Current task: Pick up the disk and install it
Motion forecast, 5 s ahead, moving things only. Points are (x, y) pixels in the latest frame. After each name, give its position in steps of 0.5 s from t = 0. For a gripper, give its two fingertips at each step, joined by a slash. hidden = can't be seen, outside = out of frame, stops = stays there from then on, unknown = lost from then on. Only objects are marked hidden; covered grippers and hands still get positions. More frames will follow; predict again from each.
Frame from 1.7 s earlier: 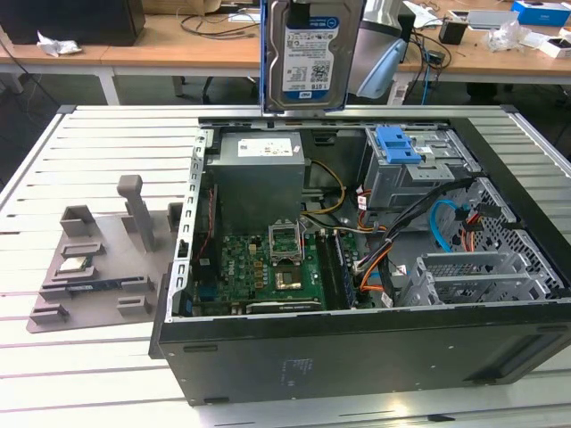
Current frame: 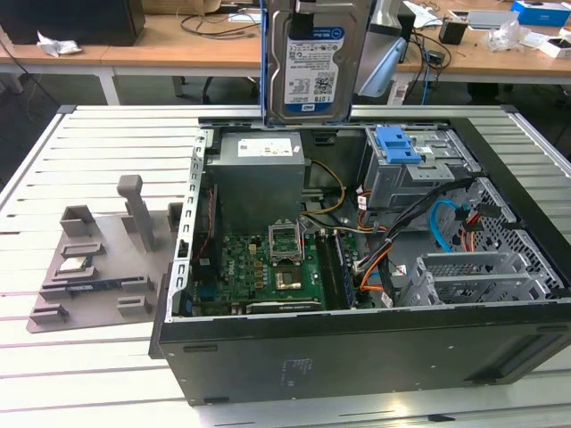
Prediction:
hard disk in blue caddy: (315, 60) (317, 64) (319, 69) (320, 73) (321, 76) (323, 80) (325, 86) (326, 90) (329, 96) (331, 103) (334, 112)
gripper: (303, 28)/(307, 40) (303, 30)/(308, 42) (305, 35)/(310, 48) (306, 39)/(311, 52) (307, 44)/(313, 57) (309, 48)/(314, 62) (310, 53)/(316, 68) (312, 58)/(318, 73) (313, 62)/(319, 78) (315, 69)/(321, 85) (317, 77)/(324, 94)

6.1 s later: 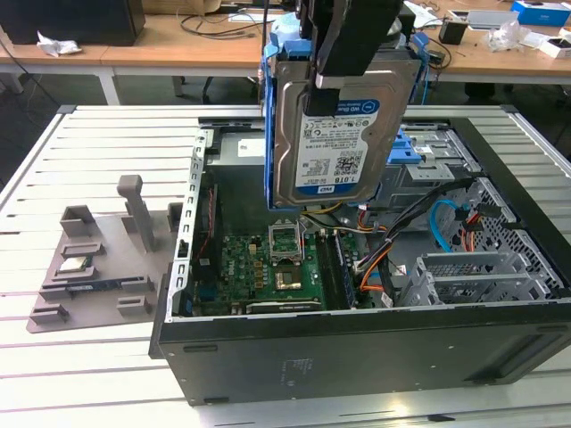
hard disk in blue caddy: (339, 133) (341, 139) (343, 145) (345, 151) (347, 156) (348, 156) (357, 156) (373, 155) (396, 155) (417, 155) (437, 155)
gripper: (324, 98)/(332, 118) (327, 107)/(335, 129) (329, 116)/(338, 139) (331, 121)/(340, 144) (331, 121)/(340, 144) (333, 120)/(339, 144) (334, 120)/(339, 144) (356, 120)/(363, 144) (379, 120)/(387, 143) (407, 120)/(417, 143) (427, 120)/(439, 143)

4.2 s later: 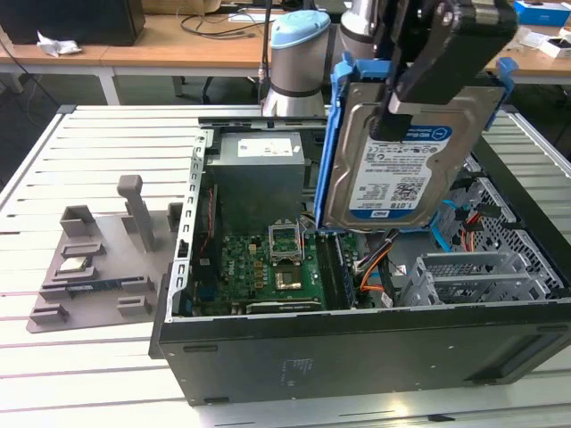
hard disk in blue caddy: (405, 155) (425, 155) (445, 155) (466, 155) (486, 155) (504, 155) (519, 156) (525, 160) (532, 163) (535, 171) (541, 177)
gripper: (391, 120)/(400, 143) (416, 120)/(426, 143) (433, 120)/(445, 143) (456, 120)/(469, 143) (475, 120)/(489, 143) (492, 120)/(507, 143) (509, 120)/(526, 143) (525, 121)/(542, 143) (522, 128)/(539, 150) (522, 136)/(539, 158) (530, 143)/(546, 166)

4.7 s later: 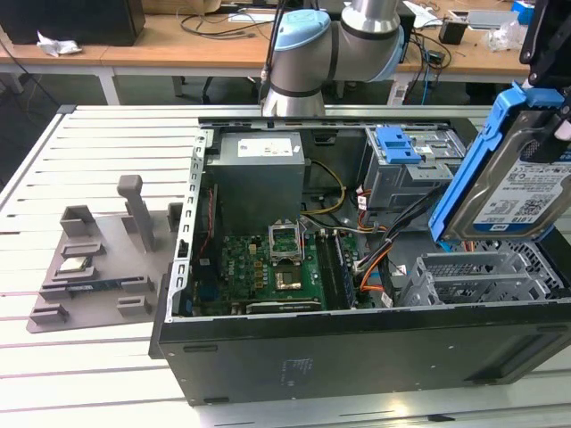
hard disk in blue caddy: (536, 175) (545, 178) (547, 184) (547, 192) (545, 195) (545, 196) (545, 197) (543, 200) (538, 204) (530, 213) (524, 219)
gripper: (524, 139)/(541, 162) (534, 144)/(551, 167) (537, 148)/(555, 171) (534, 158)/(551, 181) (532, 162)/(548, 185) (532, 162)/(548, 185) (532, 162)/(548, 185) (531, 166)/(548, 188) (525, 170)/(542, 192) (518, 179)/(534, 202) (511, 186)/(525, 209)

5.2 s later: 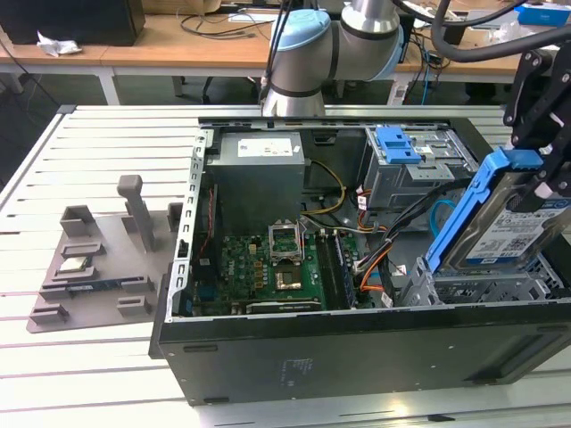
hard disk in blue caddy: (523, 220) (518, 226) (511, 234) (507, 240) (503, 245) (497, 253) (495, 255) (492, 260) (488, 265) (481, 271) (475, 277)
gripper: (509, 188)/(524, 211) (505, 194)/(519, 217) (498, 203)/(512, 226) (494, 210)/(507, 232) (489, 217)/(501, 239) (484, 224)/(496, 246) (482, 227)/(493, 249) (480, 224)/(495, 252) (481, 223)/(497, 251) (491, 207)/(508, 236) (496, 213)/(499, 219)

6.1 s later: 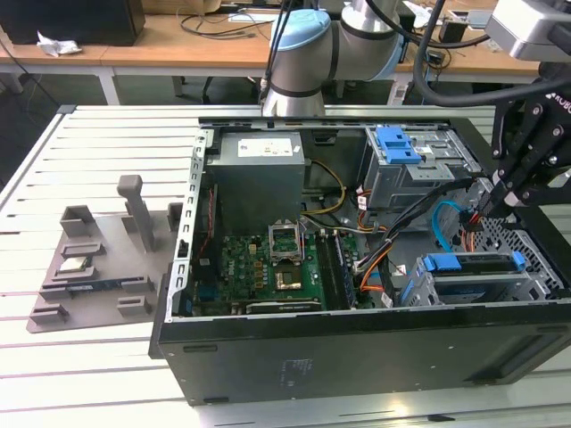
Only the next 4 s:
gripper: (497, 215)/(497, 215) (493, 210)/(500, 221) (491, 205)/(503, 226) (504, 204)/(518, 225) (517, 203)/(532, 223) (525, 201)/(539, 221) (531, 199)/(546, 219) (536, 197)/(551, 216) (533, 191)/(548, 209)

